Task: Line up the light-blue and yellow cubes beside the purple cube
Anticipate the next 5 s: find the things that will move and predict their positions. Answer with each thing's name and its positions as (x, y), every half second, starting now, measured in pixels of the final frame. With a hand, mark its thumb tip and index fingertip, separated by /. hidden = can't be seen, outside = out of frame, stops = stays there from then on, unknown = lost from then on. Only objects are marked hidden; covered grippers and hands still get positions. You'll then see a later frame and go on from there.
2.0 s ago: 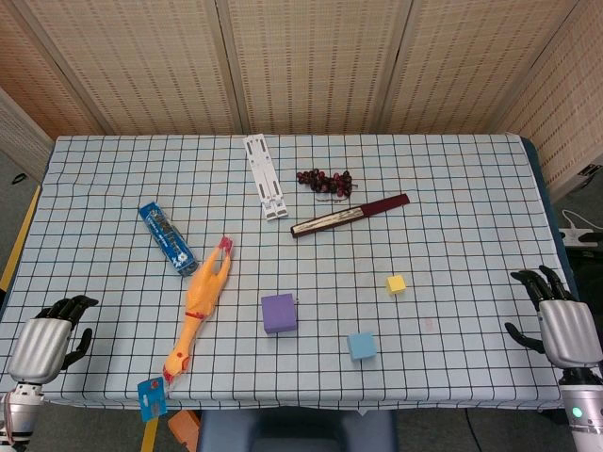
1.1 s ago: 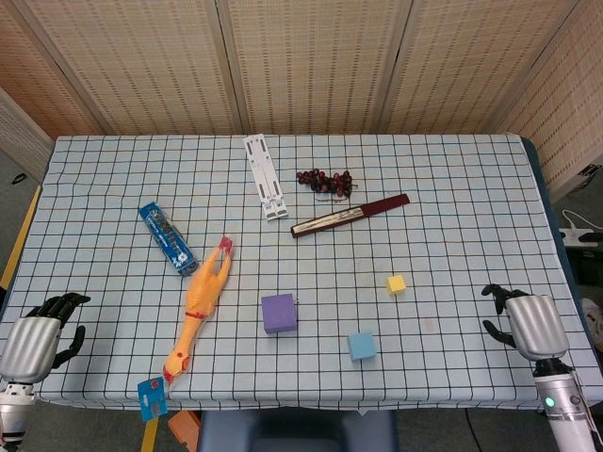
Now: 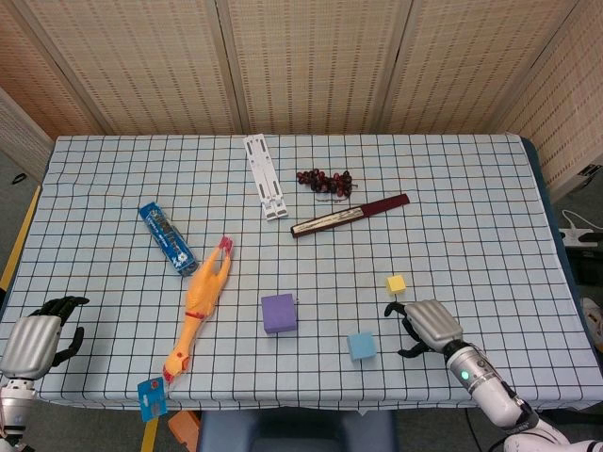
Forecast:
light-blue cube: (362, 346) (362, 346) (362, 346) (358, 344) (351, 334) (331, 325) (325, 319) (319, 313) (313, 309) (308, 310) (307, 311)
left robot hand: (80, 328)/(89, 300) (82, 329)/(90, 301) (84, 331)/(92, 303) (86, 332)/(95, 305) (89, 333)/(98, 308) (85, 331)/(94, 306) (87, 332)/(96, 306) (87, 333)/(96, 307) (88, 333)/(97, 308) stops
right robot hand: (399, 352)/(385, 315) (382, 363)/(367, 327) (370, 359)/(359, 328) (364, 357)/(356, 329) (355, 348)/(350, 321) (334, 339)/(330, 312) (329, 333)/(324, 306) (322, 326)/(319, 300) (316, 323)/(312, 297) (312, 324)/(307, 298) (311, 325)/(304, 294)

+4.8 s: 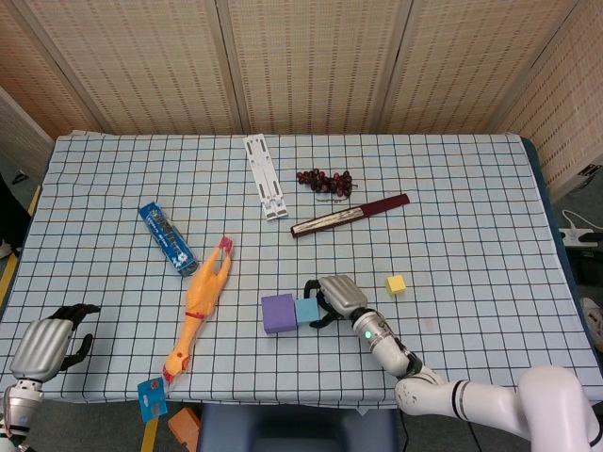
right robot hand: (310, 324)/(306, 298) (312, 326)/(301, 288) (323, 311)/(315, 294) (331, 299)/(326, 300) (324, 302)/(320, 305) (319, 304)/(314, 308) (334, 300)/(328, 296) (380, 293)/(374, 266) (401, 293)/(396, 262) (405, 295)/(401, 268) (395, 297)/(394, 277)

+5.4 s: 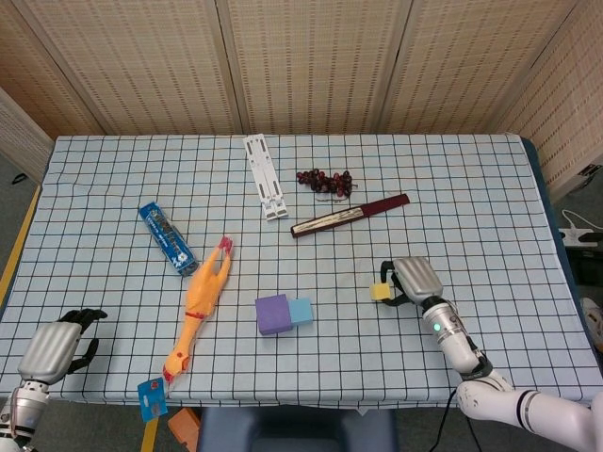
yellow cube: (380, 292) (347, 301) (331, 305) (322, 306) (319, 307) stops
right robot hand: (383, 300)/(383, 282) (350, 309)/(350, 291) (335, 313)/(334, 294) (325, 315)/(325, 296) (321, 316)/(321, 297) (320, 317)/(319, 299) (319, 317)/(318, 298) (327, 315)/(320, 289) (336, 301)/(330, 293) (336, 296)/(332, 302) (332, 298)/(328, 305)

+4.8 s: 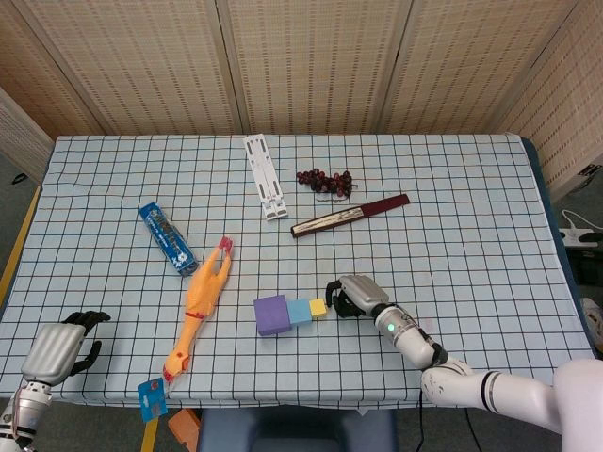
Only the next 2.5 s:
right robot hand: (334, 298)/(329, 305) (331, 299)/(327, 306) (327, 299)/(322, 307) (348, 296)/(343, 299) (433, 288)/(432, 270) (512, 296)/(514, 266)

